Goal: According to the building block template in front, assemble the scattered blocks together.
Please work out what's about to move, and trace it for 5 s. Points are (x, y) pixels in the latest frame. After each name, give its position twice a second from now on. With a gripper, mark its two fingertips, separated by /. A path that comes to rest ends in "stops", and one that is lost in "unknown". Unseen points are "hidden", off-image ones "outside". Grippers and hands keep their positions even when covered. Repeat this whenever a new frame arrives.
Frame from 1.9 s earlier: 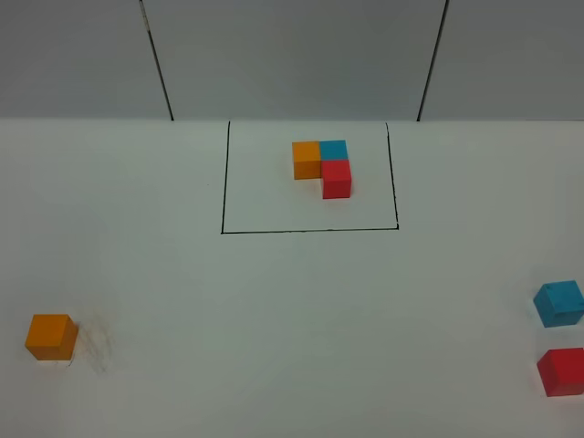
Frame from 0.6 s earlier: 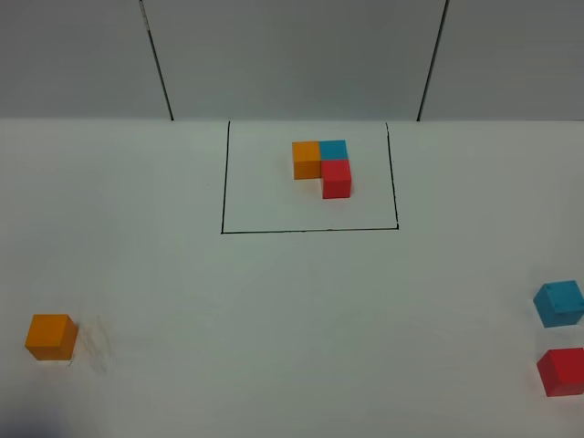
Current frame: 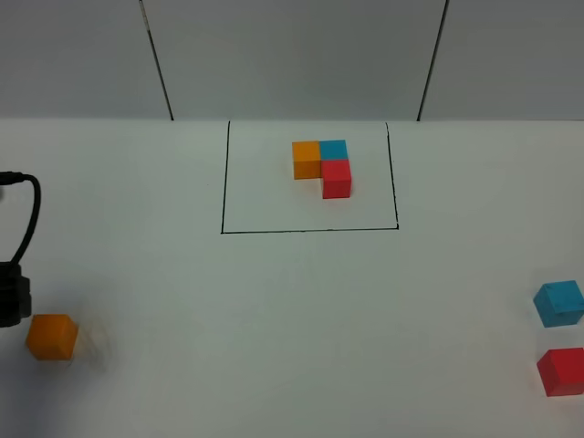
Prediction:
orange block: (51, 337) (51, 337) (50, 336) (50, 336) (91, 324) (178, 298) (265, 273) (277, 279) stops
left gripper: (11, 321)/(0, 321) (55, 320)/(2, 321) (59, 326)/(10, 328) (63, 332)/(18, 334) (105, 327)/(69, 324) (188, 312)/(168, 294) (270, 296)/(267, 265) (281, 300)/(280, 269) (283, 300)/(281, 269) (241, 255)/(246, 225) (171, 181)/(186, 151)

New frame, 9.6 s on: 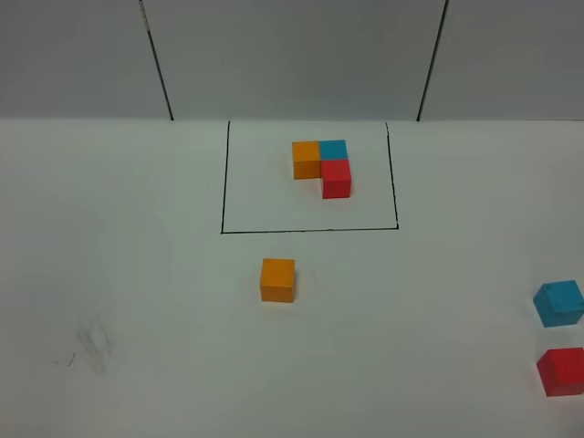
blue block: (559, 304) (559, 304) (559, 304) (559, 304) (559, 304) (559, 304) hidden (458, 257) (390, 263) (335, 264) (315, 266)
right gripper: outside outside (568, 313)/(582, 299) (549, 303)/(582, 291) (539, 324)/(582, 307) (543, 325)/(580, 304) (560, 314)/(580, 289) (489, 287)/(501, 260) (391, 284)/(396, 254) (338, 284)/(339, 254) (318, 286)/(318, 256)

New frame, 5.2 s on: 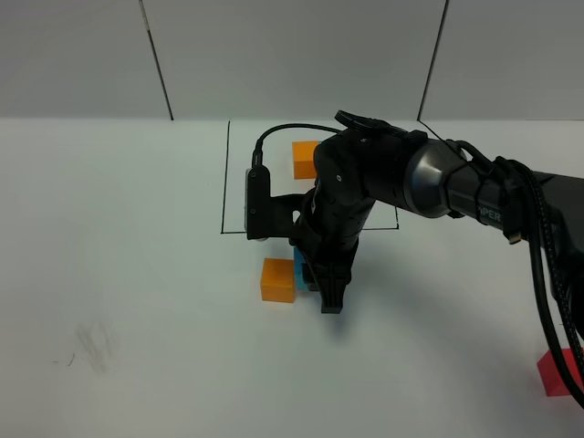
blue block: (311, 268) (315, 277) (316, 280) (316, 281) (317, 280) (316, 278) (320, 279) stops
right gripper: (315, 287)/(315, 258) (317, 295)/(315, 266) (318, 297)/(316, 268) (318, 299)/(318, 269) (316, 297)/(319, 268) (313, 295)/(319, 266) (320, 296)/(321, 268) (362, 279)/(342, 266) (486, 271)/(542, 255) (533, 336)/(581, 326) (552, 348)/(582, 341)

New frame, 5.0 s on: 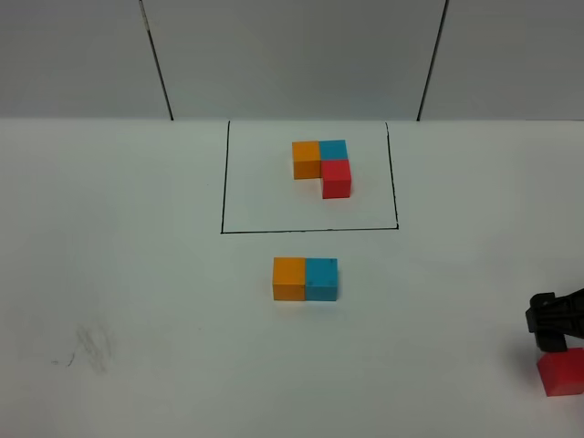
red block: (564, 371) (564, 371) (564, 371) (564, 371) (564, 362) (528, 356) (443, 371) (351, 365) (318, 355) (322, 339) (324, 333)
right gripper: (554, 349)/(582, 341) (541, 365)/(582, 357) (539, 372)/(582, 362) (542, 377)/(582, 370) (546, 370)/(582, 366) (509, 361)/(547, 360) (423, 374)/(464, 377) (330, 369)/(372, 370) (297, 361)/(338, 359) (302, 346)/(342, 343) (304, 340)/(344, 338)

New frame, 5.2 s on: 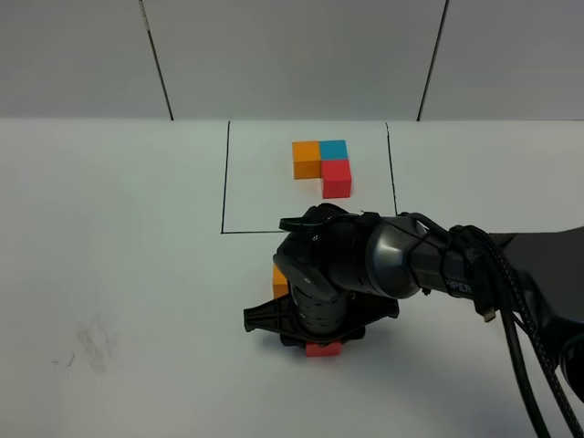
red block: (323, 333) (315, 325) (317, 317) (320, 308) stops
right gripper: (303, 340)/(343, 338) (295, 331)/(335, 329) (297, 324)/(337, 322) (299, 314)/(340, 312) (302, 311)/(342, 308) (304, 311)/(344, 308) (304, 311)/(345, 309) (303, 312)/(345, 311) stops

